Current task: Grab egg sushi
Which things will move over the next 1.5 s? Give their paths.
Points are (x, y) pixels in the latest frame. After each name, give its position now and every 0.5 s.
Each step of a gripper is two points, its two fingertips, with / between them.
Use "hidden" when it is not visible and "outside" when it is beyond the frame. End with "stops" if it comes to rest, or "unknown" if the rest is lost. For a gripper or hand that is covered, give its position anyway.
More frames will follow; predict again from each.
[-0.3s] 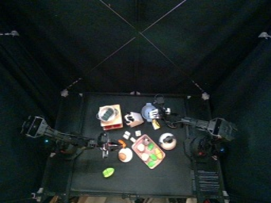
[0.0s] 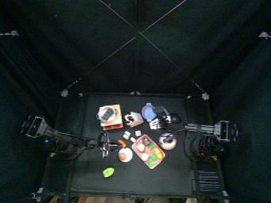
robot's right gripper: (150, 122)/(156, 119) (150, 127)/(158, 123) stops

